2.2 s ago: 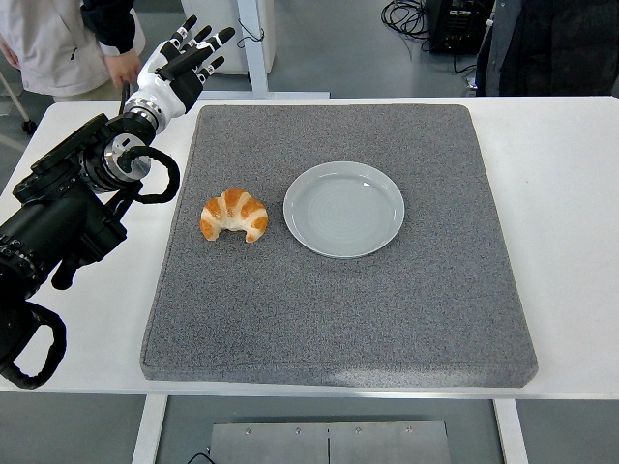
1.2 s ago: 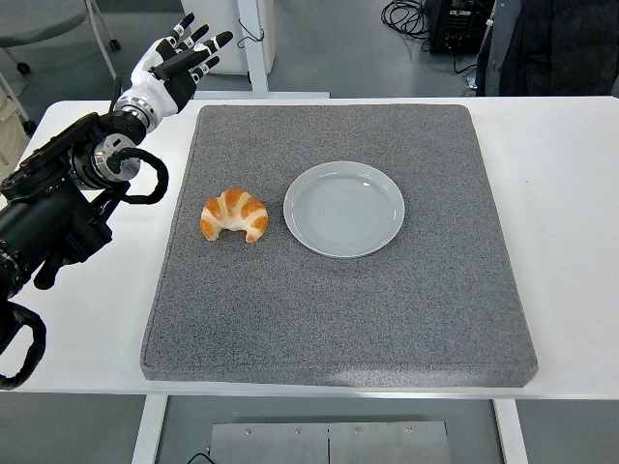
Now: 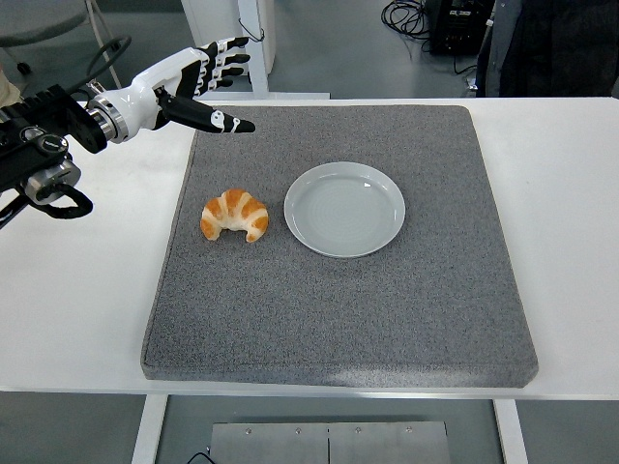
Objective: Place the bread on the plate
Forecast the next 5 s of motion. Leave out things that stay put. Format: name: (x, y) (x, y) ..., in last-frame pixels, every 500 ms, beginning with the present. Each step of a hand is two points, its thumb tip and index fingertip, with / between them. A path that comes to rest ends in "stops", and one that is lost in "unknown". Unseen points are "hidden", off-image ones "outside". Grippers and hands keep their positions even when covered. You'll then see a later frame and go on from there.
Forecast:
croissant: (234, 214) (234, 214) (234, 214) (234, 214) (234, 214) (234, 213) (237, 212) (240, 201) (239, 153) (257, 105) (292, 83)
five-fingered robot hand: (252, 128)/(246, 41) (237, 178)/(254, 88) (222, 218)/(256, 136) (223, 229)/(263, 153) (226, 234)/(269, 161) (225, 234)/(266, 161) (230, 229)/(264, 174) (233, 216)/(261, 186) (233, 170)/(261, 138) (249, 123)/(281, 90) (282, 100)/(317, 69)

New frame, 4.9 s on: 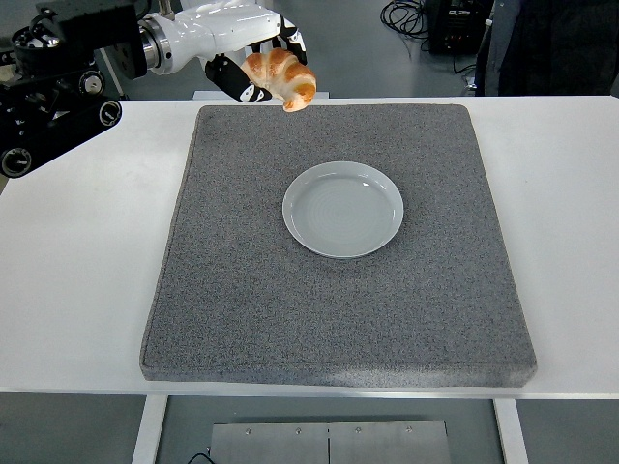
croissant: (280, 78) (334, 116) (371, 162) (351, 192) (334, 206) (331, 206) stops
five-fingered robot hand: (270, 96)/(305, 63) (322, 131)/(360, 105) (358, 174)/(397, 153) (339, 201)/(375, 183) (323, 216)/(357, 198) (320, 216)/(361, 189) (317, 205)/(383, 143) (322, 156)/(373, 73) (307, 95)/(309, 0) (242, 48)/(207, 0) (259, 61)/(228, 17)

